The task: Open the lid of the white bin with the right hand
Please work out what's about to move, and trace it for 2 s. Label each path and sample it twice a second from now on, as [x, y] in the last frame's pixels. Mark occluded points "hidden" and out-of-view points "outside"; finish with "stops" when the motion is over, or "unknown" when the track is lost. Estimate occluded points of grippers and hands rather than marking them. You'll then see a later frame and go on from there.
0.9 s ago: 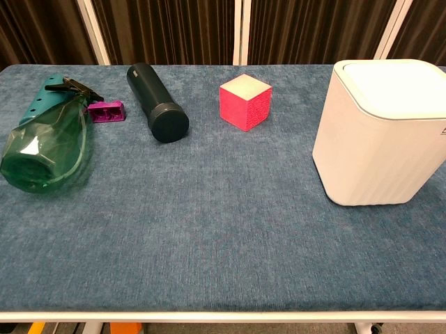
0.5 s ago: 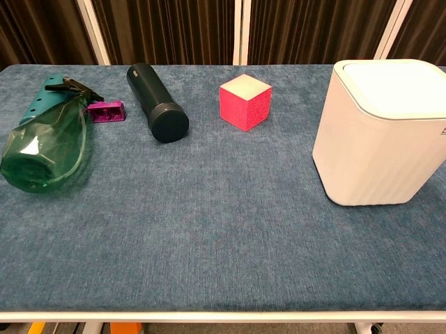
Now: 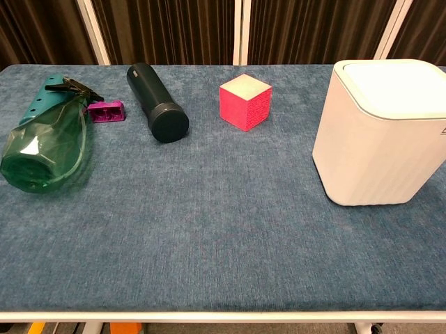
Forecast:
white bin lid: [403, 89] [396, 88] [395, 69] [398, 38] [395, 35]

